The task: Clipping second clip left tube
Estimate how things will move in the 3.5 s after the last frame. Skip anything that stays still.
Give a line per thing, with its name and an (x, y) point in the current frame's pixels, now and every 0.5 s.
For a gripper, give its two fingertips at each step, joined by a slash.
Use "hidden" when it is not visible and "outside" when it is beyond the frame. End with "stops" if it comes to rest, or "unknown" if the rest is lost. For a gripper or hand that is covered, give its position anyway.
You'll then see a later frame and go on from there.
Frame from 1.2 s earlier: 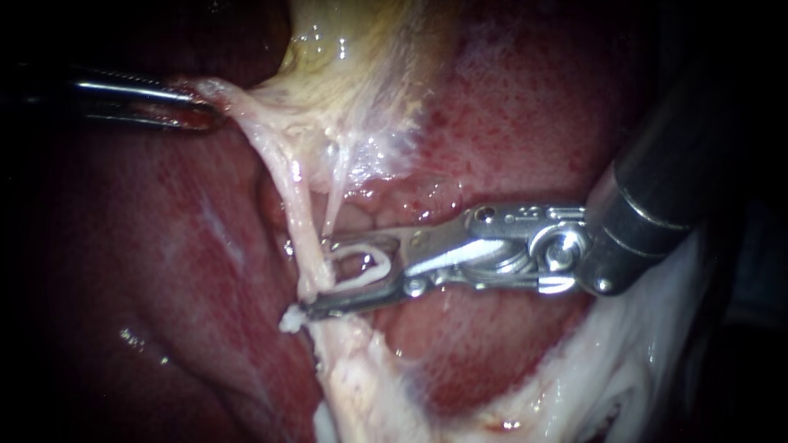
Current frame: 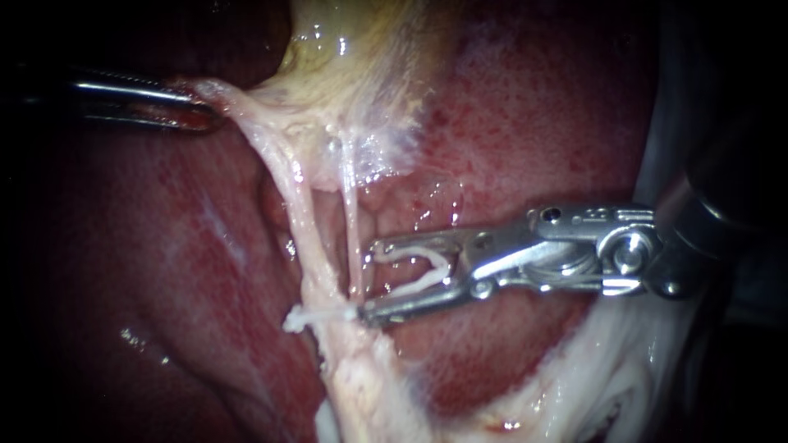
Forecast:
white surgical clip: (408, 274) (387, 278) (367, 282) (348, 293) (317, 306) (305, 316) (297, 325) (293, 330)
right gripper: (371, 250)/(359, 316) (351, 255)/(340, 318) (331, 261)/(320, 321) (314, 273)/(305, 333) (280, 287)/(274, 345) (265, 304)/(262, 348) (256, 320)/(255, 349) (251, 330)/(251, 349)

